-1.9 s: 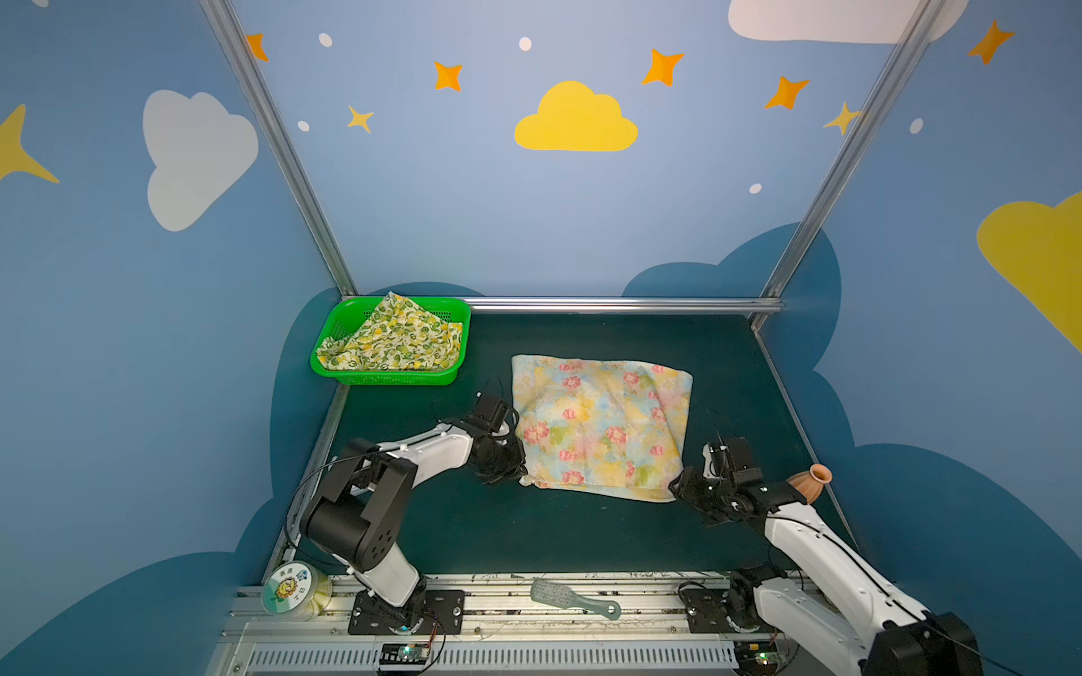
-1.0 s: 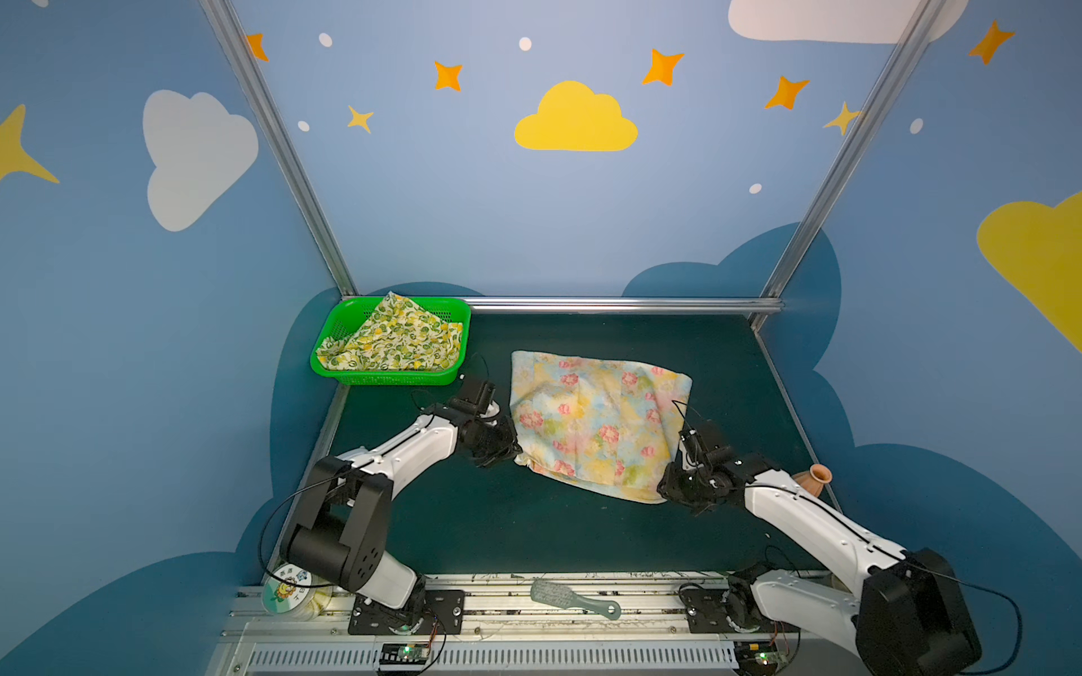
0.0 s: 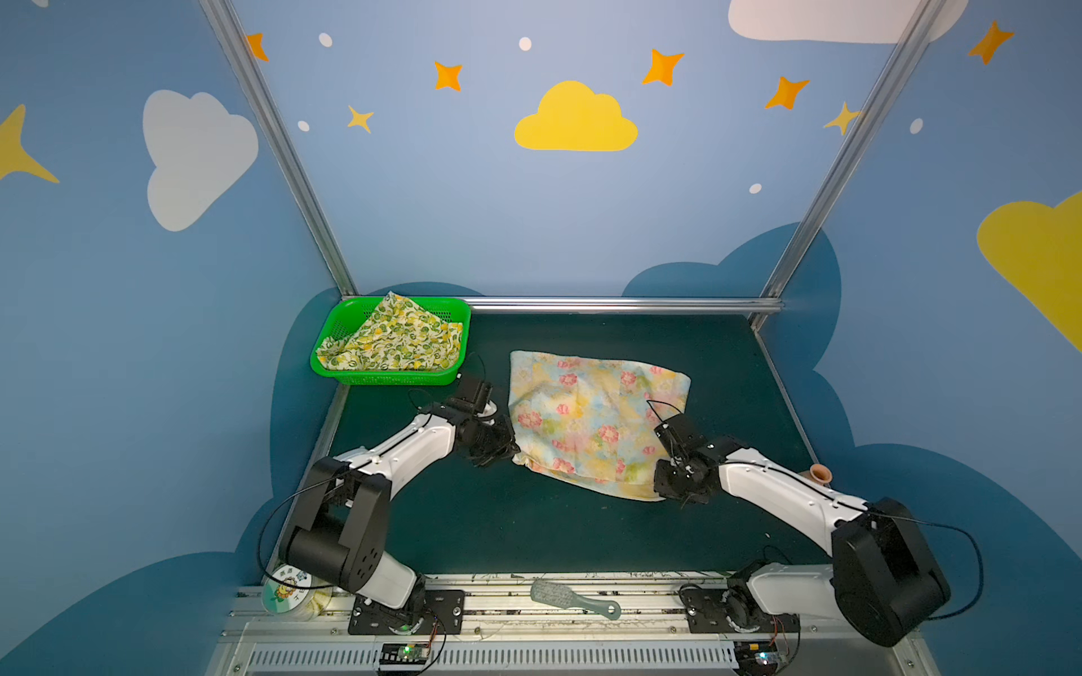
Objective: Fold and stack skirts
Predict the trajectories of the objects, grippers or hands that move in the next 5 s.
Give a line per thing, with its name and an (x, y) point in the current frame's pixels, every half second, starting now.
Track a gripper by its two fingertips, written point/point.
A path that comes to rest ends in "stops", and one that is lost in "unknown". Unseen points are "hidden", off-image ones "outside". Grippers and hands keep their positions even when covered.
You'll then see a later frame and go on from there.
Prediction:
pastel floral skirt: (598, 422) (588, 401) (588, 377) (591, 370) (605, 346) (593, 424) stops
robot's left gripper: (518, 451)/(519, 451) (513, 405)/(513, 405) (490, 326)/(490, 325) (506, 293)/(506, 293) (517, 342)/(517, 342) (499, 477)/(518, 462) (516, 447)/(523, 443) (522, 457)/(525, 455) (527, 468)/(530, 467) (528, 475)/(531, 474) (525, 459)/(533, 455)
robot's right gripper: (663, 489)/(674, 492) (669, 433)/(670, 434) (701, 367)/(701, 367) (694, 334)/(694, 334) (695, 374)/(695, 374) (674, 465)/(690, 470) (665, 471)/(665, 472) (651, 469)/(651, 469) (649, 442)/(649, 442) (651, 433)/(652, 433) (667, 485)/(667, 485)

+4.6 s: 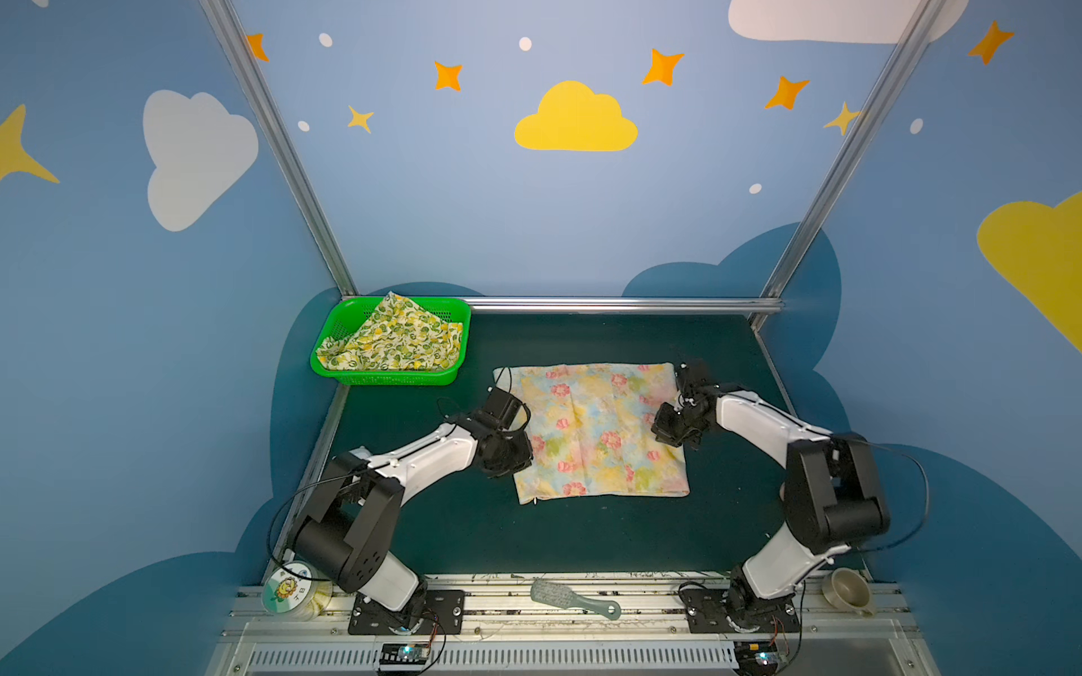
pastel floral skirt: (595, 431) (595, 431) (590, 424) (576, 407) (577, 399) (588, 398) stops
robot's left gripper: (526, 466)/(530, 464) (525, 460)/(534, 456) (528, 457)/(536, 453) (527, 468)/(535, 464) (553, 464)/(559, 461) (586, 469)/(592, 467) (588, 471)/(595, 468) (536, 431)/(542, 427) (521, 439)/(525, 435) (497, 450)/(508, 440) (485, 438)/(499, 422)
robot's right gripper: (657, 439)/(657, 439) (669, 492)/(670, 493) (669, 497)/(669, 497) (664, 452)/(665, 452) (658, 427)/(658, 427) (670, 442)/(670, 443) (656, 465)/(656, 465) (606, 463)/(607, 463) (607, 482)/(607, 482) (614, 498)/(614, 498) (617, 489)/(617, 489)

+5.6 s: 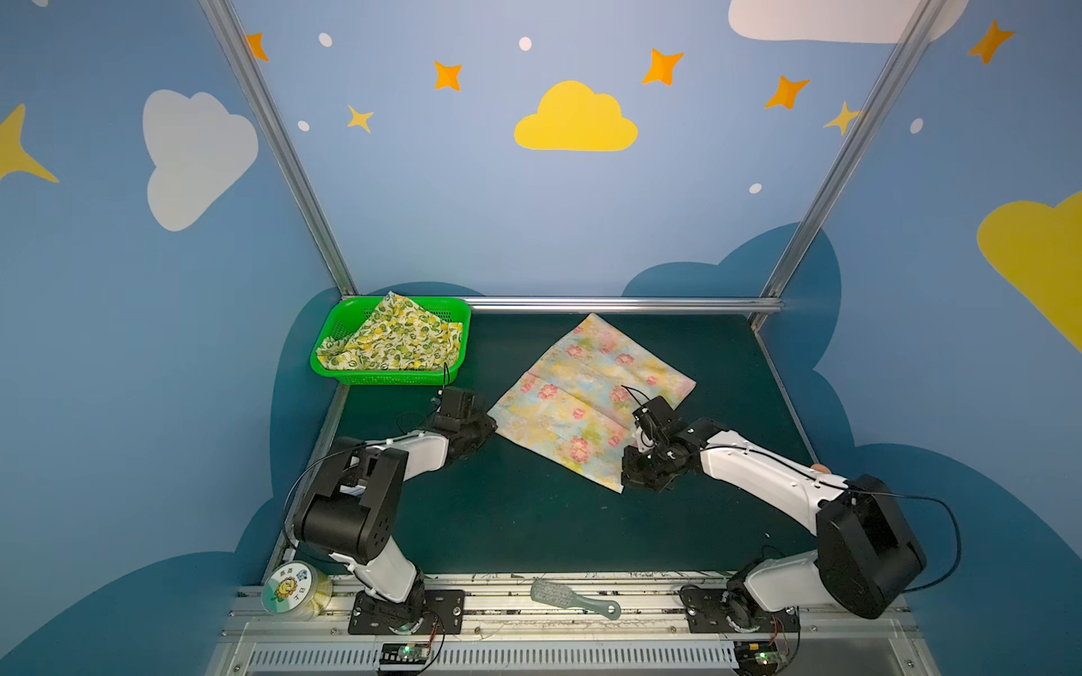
robot's left gripper: (483, 434)/(494, 422) (487, 424)/(493, 416) (487, 424)/(488, 423) (485, 425)/(492, 416) (487, 424)/(487, 424) (486, 423)/(486, 422) (485, 423)/(485, 422) (484, 422)/(484, 422) (483, 410)/(483, 410) stops
robot's right gripper: (623, 482)/(623, 482) (625, 481)/(625, 481) (628, 486)/(634, 488) (627, 485)/(634, 486) (628, 489)/(638, 490) (606, 488)/(620, 483) (603, 489)/(615, 481) (611, 483)/(612, 483) (582, 502)/(582, 502) (566, 511)/(576, 503) (566, 514)/(576, 505)

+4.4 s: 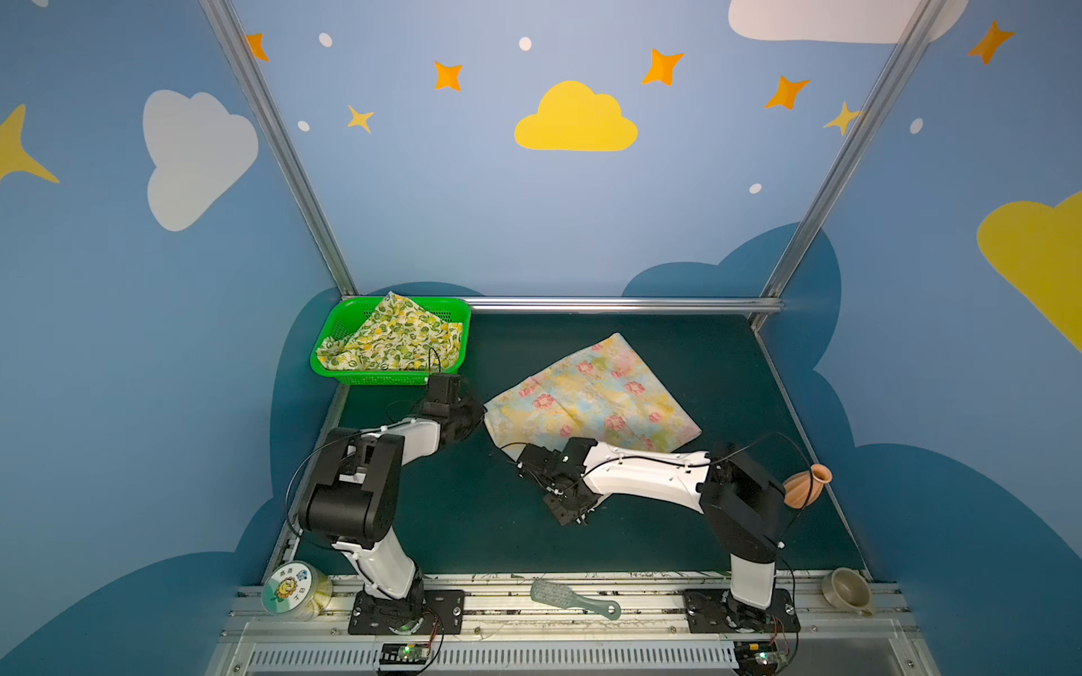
pastel floral skirt: (590, 416) (590, 416) (590, 416) (584, 419) (579, 423) (569, 427) (557, 433) (546, 440) (541, 444) (548, 441) (551, 439)
robot's left gripper: (483, 411)/(484, 411) (481, 411)/(482, 411) (481, 411)/(481, 411) (481, 411)/(481, 410) (471, 397)/(472, 397) (454, 392)/(454, 392) (448, 392)/(448, 391) (431, 395)/(431, 395) (457, 370)/(457, 370) (504, 350)/(505, 350) (519, 352)/(519, 352)
robot's right gripper: (569, 511)/(578, 504) (565, 515)/(575, 505) (568, 513)/(576, 505) (572, 510)/(572, 509) (565, 512)/(565, 512) (551, 515)/(552, 515) (538, 527)/(538, 526) (521, 537)/(521, 537) (545, 499)/(545, 499) (570, 479)/(571, 479) (582, 472)/(582, 472)

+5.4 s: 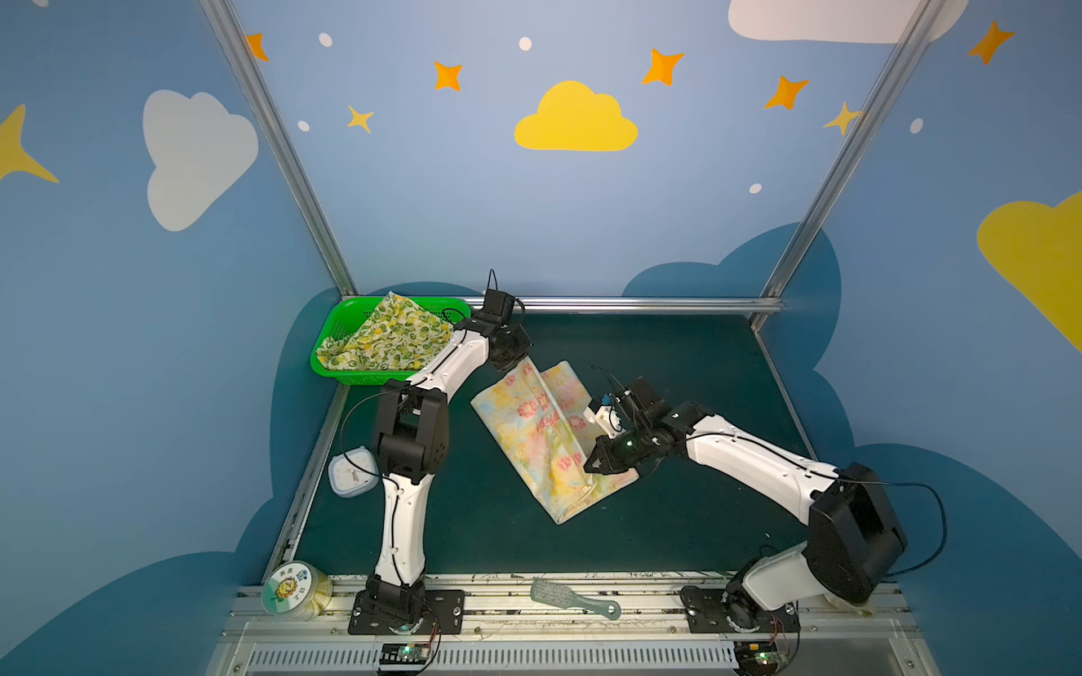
robot's left gripper: (524, 352)/(524, 352) (533, 341)/(533, 341) (543, 340)/(544, 340) (549, 340)/(549, 340) (553, 341)/(553, 341) (554, 346)/(554, 346) (558, 348)/(558, 348) (561, 351)/(562, 351) stops
robot's right gripper: (585, 470)/(585, 470) (592, 466)/(592, 466) (599, 463)/(599, 463) (604, 459)/(604, 459) (608, 458)/(608, 458) (609, 459)/(610, 459) (612, 461)/(612, 461) stops

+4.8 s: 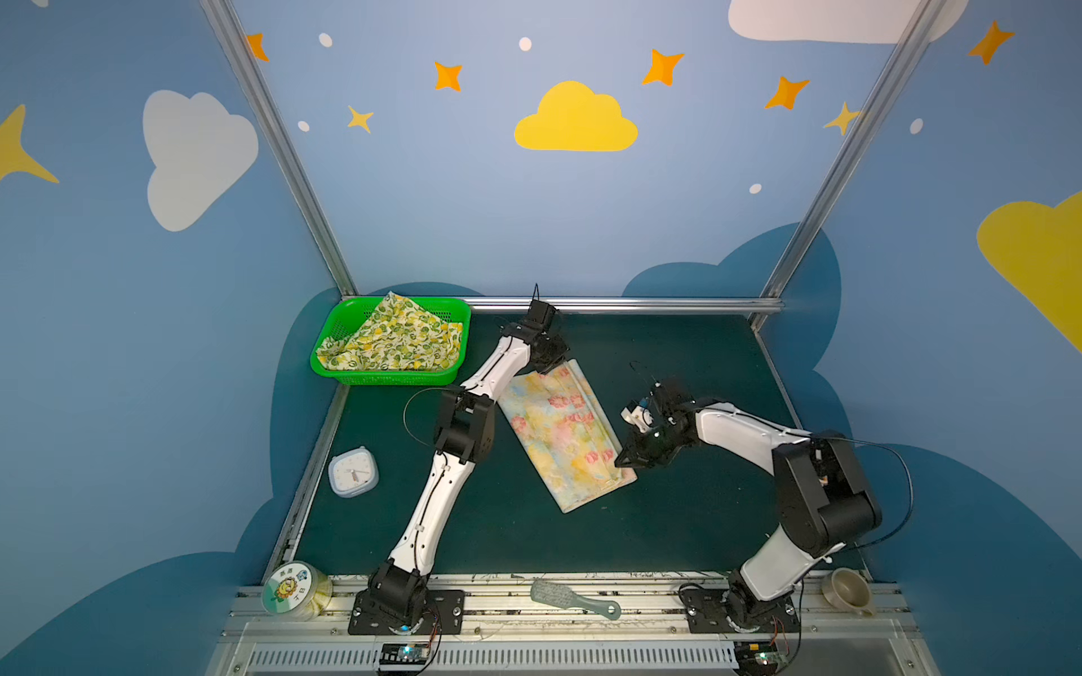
robot's left gripper: (562, 357)/(562, 357) (564, 356)/(565, 356) (566, 355)/(566, 355) (560, 348)/(566, 342) (560, 350)/(566, 344) (558, 359)/(565, 353) (557, 371)/(563, 365) (553, 378)/(559, 374) (556, 404)/(559, 402) (555, 404)/(558, 402) (544, 408)/(546, 406)

